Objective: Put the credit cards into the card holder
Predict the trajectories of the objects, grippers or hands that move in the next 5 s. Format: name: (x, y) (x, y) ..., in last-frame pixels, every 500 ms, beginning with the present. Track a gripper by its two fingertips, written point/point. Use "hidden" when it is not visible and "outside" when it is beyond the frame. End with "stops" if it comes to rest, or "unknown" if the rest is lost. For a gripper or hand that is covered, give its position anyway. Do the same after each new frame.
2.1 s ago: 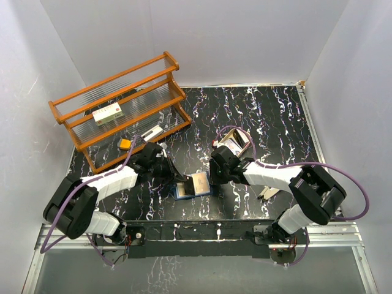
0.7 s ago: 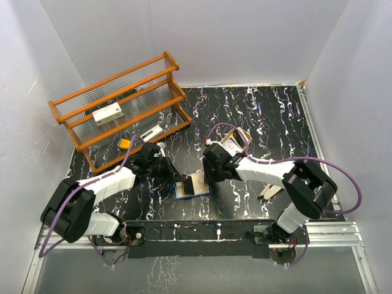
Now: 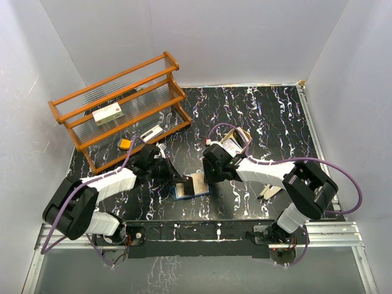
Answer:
robot's right gripper: (205, 181)/(210, 180) (205, 181)/(210, 180) (205, 181)/(210, 180) (205, 181)/(210, 180) (205, 182)/(209, 181) (206, 183)/(210, 183) (206, 184)/(210, 183) (207, 185)/(211, 185) stops

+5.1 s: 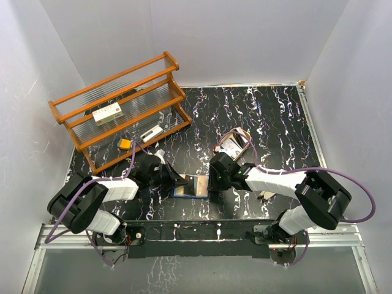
black credit card: (190, 185) (190, 185) (191, 184) (193, 184) (195, 184) (197, 186) (200, 186) (201, 185) (195, 183) (191, 183) (192, 184)
robot's left gripper: (186, 182)/(187, 181) (186, 181)/(187, 180) (189, 182)/(190, 181) (184, 176)/(191, 172) (184, 180)/(191, 176) (190, 179)/(196, 175) (193, 181)/(198, 176) (188, 181)/(193, 178) (169, 185)/(178, 181) (161, 182)/(173, 178) (157, 188)/(169, 184)
robot's right gripper: (208, 188)/(212, 188) (208, 188)/(213, 188) (207, 188)/(212, 187) (204, 183)/(213, 183) (203, 187)/(214, 187) (198, 184)/(209, 185) (199, 183)/(209, 183) (202, 180)/(215, 181) (201, 183)/(215, 185) (200, 182)/(213, 184) (196, 181)/(208, 183)

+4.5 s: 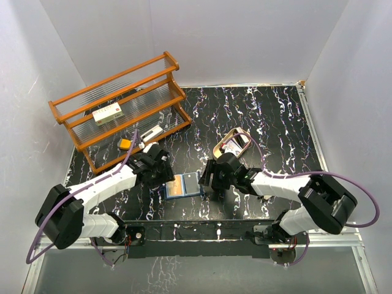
black credit card: (191, 183) (192, 184) (195, 185) (200, 185) (202, 184) (203, 184) (203, 184) (200, 183) hidden hidden hidden
blue card holder: (183, 186) (184, 186) (186, 186) (191, 186) (193, 186) (194, 186) (194, 186) (191, 186) stops
robot's left gripper: (160, 183)/(172, 179) (158, 188)/(168, 185) (165, 187)/(168, 186) (170, 186)/(172, 186) (171, 187)/(173, 186) (174, 187)/(175, 186) (174, 187)/(176, 187) (174, 187)/(176, 186) (178, 189)/(179, 188) (179, 189)/(181, 187) (174, 190)/(178, 187)
robot's right gripper: (199, 182)/(212, 184) (195, 181)/(207, 183) (193, 182)/(205, 184) (192, 179)/(204, 181) (200, 179)/(213, 181) (200, 181)/(214, 183) (199, 180)/(213, 183) (194, 176)/(206, 180) (189, 175)/(199, 179) (188, 178)/(198, 182) (190, 179)/(199, 180)

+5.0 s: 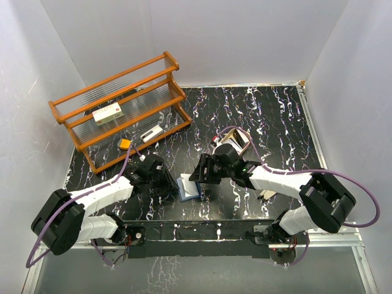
robot's left gripper: (174, 190)/(178, 187) (171, 187)/(174, 185) (172, 188)/(177, 185) (171, 190)/(179, 188) (169, 188)/(173, 186) (169, 189)/(174, 187) (170, 191)/(176, 189) (169, 193)/(176, 191) (166, 190)/(172, 188) (171, 189)/(176, 187) (166, 187)/(168, 187)
robot's right gripper: (189, 179)/(199, 181) (186, 182)/(194, 183) (184, 183)/(192, 184) (186, 183)/(194, 184) (183, 184)/(192, 184) (180, 183)/(188, 183) (182, 186)/(190, 185) (182, 186)/(189, 185) stops

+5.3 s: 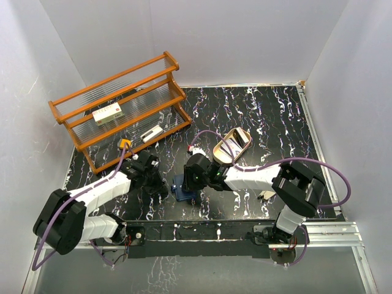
robot's left gripper: (166, 190)/(167, 189) (172, 187)/(174, 186) (173, 186)/(174, 186) (173, 186)/(175, 185) (174, 185)/(175, 184) (175, 184)/(176, 183) (176, 187)/(178, 186) stops
robot's right gripper: (182, 188)/(187, 187) (182, 188)/(187, 187) (176, 188)/(184, 187) (173, 187)/(182, 187) (171, 186)/(181, 187) (173, 184)/(182, 185) (176, 176)/(186, 178) (176, 180)/(184, 181) (175, 183)/(182, 184) (176, 182)/(183, 183) (180, 183)/(188, 184)

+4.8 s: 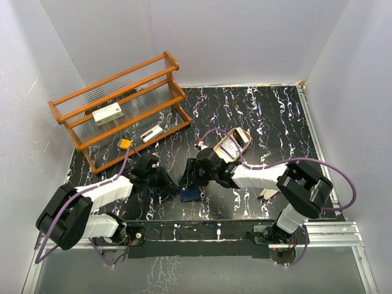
robot's right gripper: (180, 183)/(188, 183) (179, 187)/(187, 187) (177, 187)/(185, 188) (176, 184)/(183, 184) (176, 184)/(182, 184) (171, 184)/(177, 185) (179, 180)/(188, 180) (179, 183)/(186, 182) (180, 185)/(185, 185) (180, 186)/(184, 186) (184, 185)/(185, 185)

